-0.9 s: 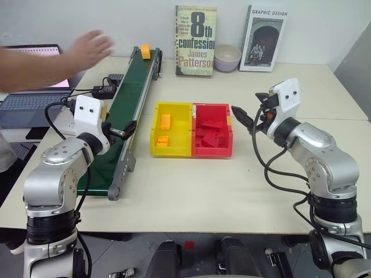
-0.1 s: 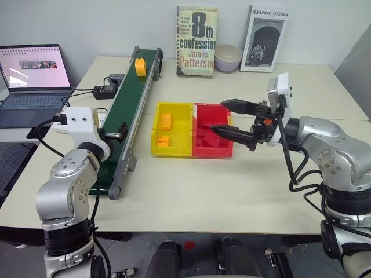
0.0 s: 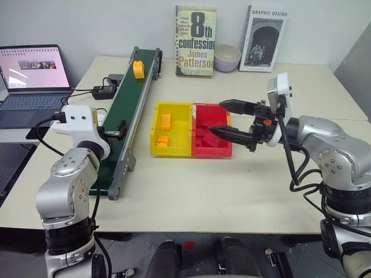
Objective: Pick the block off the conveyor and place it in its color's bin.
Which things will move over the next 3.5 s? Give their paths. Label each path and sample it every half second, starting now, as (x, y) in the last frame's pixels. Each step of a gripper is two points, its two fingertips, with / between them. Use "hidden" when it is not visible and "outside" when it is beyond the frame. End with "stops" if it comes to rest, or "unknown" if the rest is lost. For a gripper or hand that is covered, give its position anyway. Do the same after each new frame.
yellow-orange toy block: (139, 69) (134, 82) (128, 96) (121, 111) (114, 128) (112, 136) (142, 127) (169, 127)
left gripper: (94, 119)/(123, 121) (97, 116)/(126, 117) (102, 115)/(130, 117) (104, 117)/(132, 118) (103, 122)/(127, 123) (106, 131)/(122, 132) (144, 120)/(155, 125) (176, 111)/(185, 122)
right gripper: (219, 104)/(209, 129) (217, 105)/(206, 132) (216, 106)/(205, 134) (215, 109)/(205, 137) (213, 112)/(206, 141) (215, 110)/(207, 139) (227, 112)/(212, 138) (240, 113)/(219, 136)

